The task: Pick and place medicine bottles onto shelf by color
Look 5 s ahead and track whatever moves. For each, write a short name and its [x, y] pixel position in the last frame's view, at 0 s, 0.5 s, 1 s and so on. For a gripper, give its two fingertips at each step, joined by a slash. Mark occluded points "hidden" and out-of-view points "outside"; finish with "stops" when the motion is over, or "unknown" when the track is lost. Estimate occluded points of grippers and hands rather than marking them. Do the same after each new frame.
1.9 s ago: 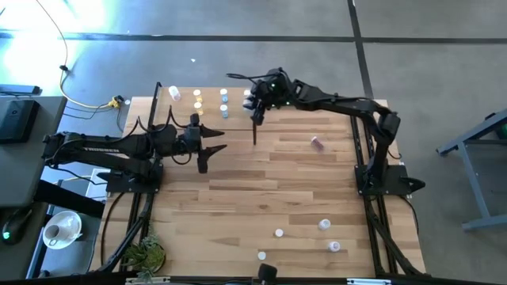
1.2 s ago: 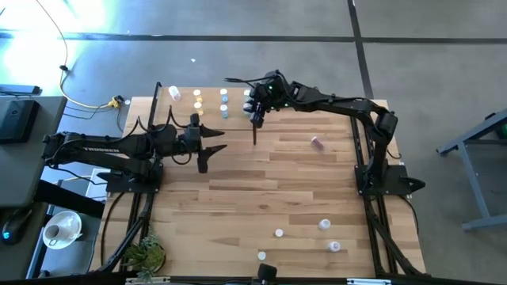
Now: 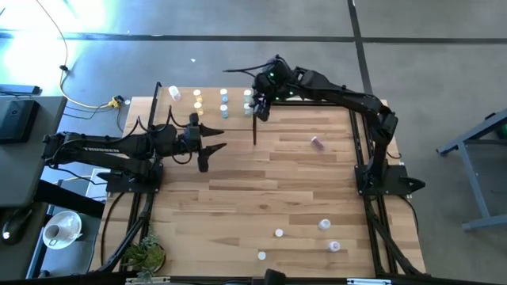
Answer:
robot's right gripper: [249, 107]/[252, 100] [272, 132]/[274, 125] [286, 146]/[288, 138] [311, 166]/[314, 158] [329, 182]/[334, 175] [337, 195]/[342, 188] [334, 203]/[339, 196] [332, 215]/[336, 207] [334, 224]/[338, 216] [330, 235]/[334, 222] [327, 232]/[331, 219]

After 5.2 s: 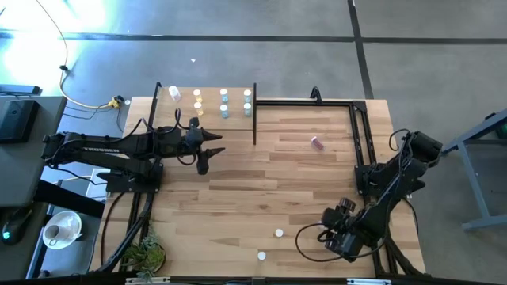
white medicine bottle: [324, 225] hidden hidden hidden hidden [282, 182] [271, 171] [266, 170] stops
robot's left gripper: [222, 137]/[225, 147] [222, 137]/[225, 147] [222, 137]/[225, 148] [222, 137]/[225, 148] [223, 137]/[225, 149] [234, 149]/[235, 160] [248, 157]/[249, 169] [258, 160]/[258, 172] [265, 164]/[265, 176] stops
robot's right gripper: [325, 230]/[329, 218] [322, 228]/[327, 216] [323, 225]/[326, 219] [317, 222]/[320, 215] [304, 203]/[307, 197] [282, 186]/[284, 179] [271, 172]/[273, 165] [267, 174]/[268, 167] stops

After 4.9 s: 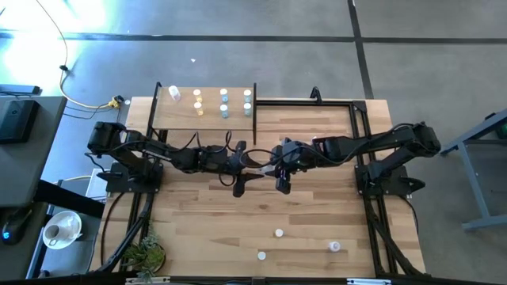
white medicine bottle: [266, 169] [267, 169] [261, 162] [236, 156] [214, 150] [205, 146] [196, 137] [183, 115] [177, 110] [173, 111] [169, 112]
robot's left gripper: [264, 167]/[264, 174] [264, 166]/[264, 174] [260, 159]/[262, 166] [235, 147]/[240, 151] [213, 150]/[218, 153] [207, 153]/[212, 156] [195, 135]/[201, 139] [181, 114]/[188, 115] [168, 104]/[175, 104] [168, 111]/[175, 110] [168, 113]/[175, 113]
robot's right gripper: [266, 174]/[267, 167] [266, 175]/[267, 164] [267, 165]/[268, 152] [274, 161]/[276, 148] stops

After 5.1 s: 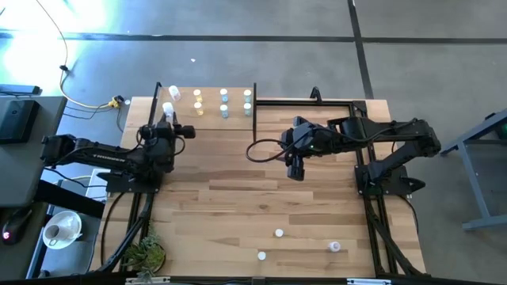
white medicine bottle: [169, 112] [166, 105] [164, 98] [162, 91] [162, 85] [161, 80] [153, 76] [158, 69] [176, 61] [181, 80] [183, 75]
robot's left gripper: [167, 113]/[174, 113] [166, 109]/[173, 109] [163, 99]/[170, 100] [159, 95]/[167, 96] [161, 91]/[169, 93] [158, 79]/[167, 81] [152, 76]/[159, 80] [161, 80]/[165, 87] [178, 63]/[184, 68] [180, 79]/[187, 83] [181, 74]/[188, 77]
robot's right gripper: [277, 158]/[279, 145] [276, 158]/[278, 144] [276, 158]/[278, 144] [276, 158]/[278, 144] [276, 158]/[278, 145] [280, 147]/[282, 133] [282, 131]/[285, 118] [286, 132]/[289, 119] stops

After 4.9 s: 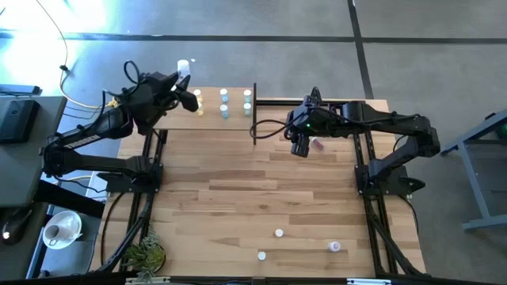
white medicine bottle: [183, 71] [181, 89] [177, 107] [172, 110] [175, 108] [174, 111] [175, 113] [176, 116] [177, 115] [177, 112] [178, 110]
robot's left gripper: [182, 73]/[189, 76] [180, 91]/[187, 93] [176, 108]/[183, 109] [171, 112]/[178, 112] [174, 110]/[180, 111] [172, 113]/[178, 113] [173, 115]/[182, 115] [173, 115]/[183, 115] [176, 111]/[183, 112] [174, 107]/[181, 108] [180, 101]/[186, 104]

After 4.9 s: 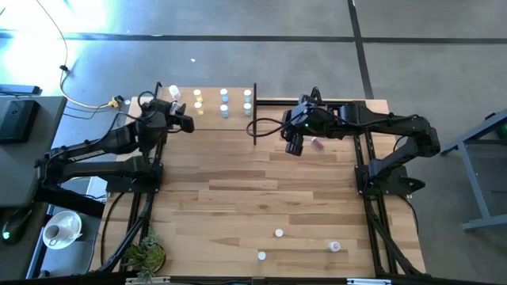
white medicine bottle: [176, 108] [186, 118] [195, 126] [204, 133] [212, 139] [219, 144] [223, 146] [223, 146] [222, 145] [218, 136] [224, 119]
robot's left gripper: [178, 102]/[185, 104] [195, 112]/[198, 118] [205, 123]/[207, 129] [214, 132]/[214, 138] [226, 143]/[225, 149] [235, 147]/[234, 154] [235, 146]/[234, 152] [235, 146]/[234, 153] [235, 141]/[234, 150] [231, 128]/[231, 140] [216, 114]/[218, 125]
robot's right gripper: [281, 130]/[285, 118] [262, 128]/[265, 116] [243, 139]/[241, 127] [233, 146]/[228, 134] [230, 154]/[224, 142] [230, 157]/[224, 144] [229, 154]/[224, 141] [228, 154]/[224, 146] [228, 152]/[225, 145] [230, 143]/[227, 135] [233, 128]/[231, 119]

